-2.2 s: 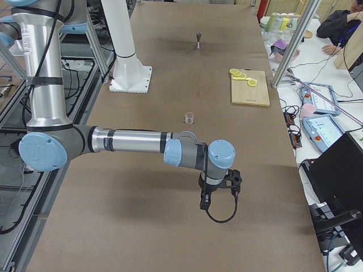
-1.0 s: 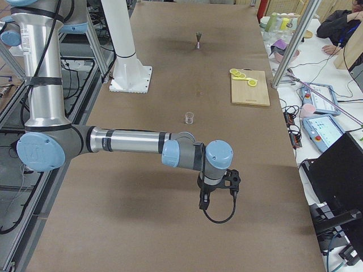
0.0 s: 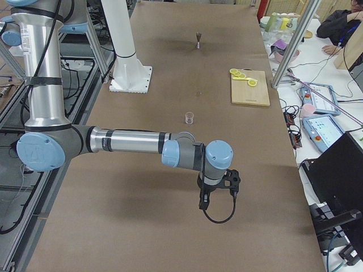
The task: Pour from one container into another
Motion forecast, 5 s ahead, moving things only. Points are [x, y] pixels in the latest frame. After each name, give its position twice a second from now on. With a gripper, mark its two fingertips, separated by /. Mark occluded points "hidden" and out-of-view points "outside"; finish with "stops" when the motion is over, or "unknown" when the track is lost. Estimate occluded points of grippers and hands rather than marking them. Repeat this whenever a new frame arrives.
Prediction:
robot's left gripper: outside outside outside outside outside outside outside outside outside outside [216, 3]/[207, 9]
robot's right gripper: [204, 184]/[202, 205] [204, 184]/[202, 205] [204, 184]/[202, 205] [204, 184]/[202, 205] [204, 184]/[202, 205] [203, 184]/[202, 205] [204, 183]/[203, 204] [209, 169]/[210, 189] [212, 142]/[216, 160] [208, 131]/[219, 146] [203, 135]/[217, 146]

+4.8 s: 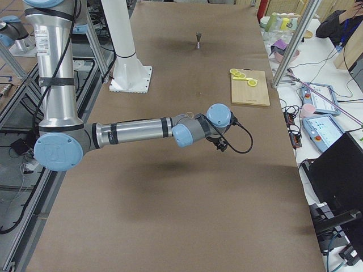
robot's left gripper: outside/[209, 4] [207, 13]/[198, 19] [198, 19]/[190, 25] [194, 20]/[187, 27] [193, 20]/[186, 28] [191, 22]/[186, 31] [189, 24]/[186, 33] [188, 24]/[187, 32] [186, 28]/[184, 34] [185, 31]/[183, 38] [190, 32]/[189, 38]
robot's right gripper: [204, 136]/[218, 148] [200, 134]/[214, 143] [197, 133]/[213, 138] [192, 129]/[207, 131] [185, 126]/[200, 127] [186, 123]/[201, 124] [187, 120]/[201, 121] [182, 119]/[197, 121] [182, 120]/[196, 121] [185, 119]/[198, 120] [186, 119]/[198, 120]

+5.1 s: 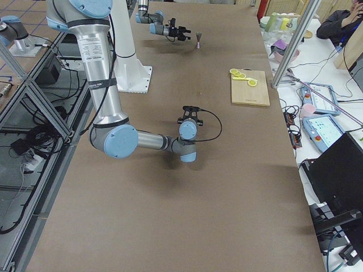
robot's left gripper: [191, 33]/[190, 39] [193, 36]/[193, 42] [197, 38]/[198, 44] [199, 38]/[200, 43] [200, 38]/[201, 43] [201, 38]/[202, 43] [202, 40]/[203, 42] [202, 41]/[203, 42] [204, 43]/[204, 44] [208, 45]/[208, 47] [213, 50]/[213, 52]
robot's right gripper: [186, 119]/[198, 120] [186, 119]/[197, 120] [187, 119]/[196, 120] [192, 119]/[200, 120] [202, 118]/[210, 119] [211, 113]/[220, 114] [220, 104]/[229, 105] [223, 89]/[232, 90] [223, 77]/[232, 78] [222, 68]/[231, 69] [220, 64]/[229, 65]

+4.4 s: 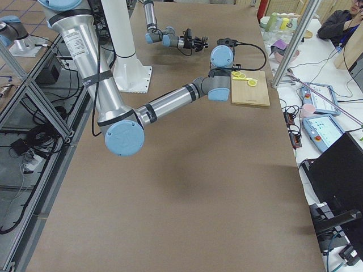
small clear glass cup: hidden hidden [221, 66] [221, 66] [221, 66] [221, 66] [223, 64] [225, 61] [225, 58] [225, 58] [227, 57]
metal jigger: [204, 44] hidden hidden hidden hidden [215, 63] stops
robot's left gripper: [208, 45]/[208, 47] [212, 49]/[212, 52] [223, 53]/[222, 56] [228, 58]/[227, 61] [227, 59]/[226, 61] [224, 62]/[222, 65] [222, 65]/[220, 67] stops
robot's right gripper: [222, 69]/[231, 70] [220, 64]/[229, 65] [218, 65]/[227, 65] [215, 67]/[224, 67] [213, 69]/[222, 68] [215, 69]/[224, 69] [220, 67]/[229, 66] [221, 65]/[230, 64] [220, 62]/[229, 61] stops

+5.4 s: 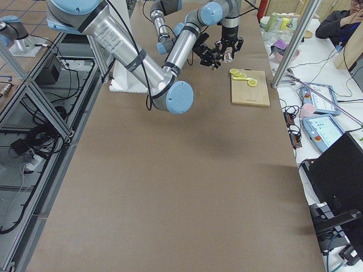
small clear glass cup: [229, 55] [224, 53] [221, 53] [219, 57] [217, 60] [217, 60] [217, 61] [217, 60] [216, 60] stops
robot's right gripper: [223, 60]/[232, 59] [222, 58]/[230, 57] [216, 57]/[224, 56] [214, 62]/[222, 60] [212, 65]/[220, 63] [214, 65]/[221, 64] [214, 64]/[221, 63] [213, 64]/[220, 63] [212, 63]/[220, 63] [212, 63]/[219, 63] [214, 61]/[221, 61]

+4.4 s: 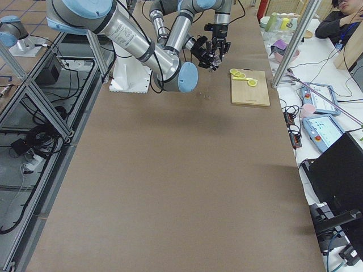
small clear glass cup: [216, 59] [217, 57] [219, 56] [219, 56] [219, 56] [219, 56] [220, 57] [221, 59] [220, 66] [219, 75] [221, 80]
robot's right gripper: [212, 63]/[219, 63] [213, 61]/[220, 61] [214, 59]/[222, 60] [215, 60]/[222, 60] [215, 59]/[222, 60] [215, 59]/[222, 59] [217, 61]/[224, 60] [216, 64]/[224, 62] [214, 68]/[223, 66] [213, 78]/[223, 76] [214, 84]/[223, 82]

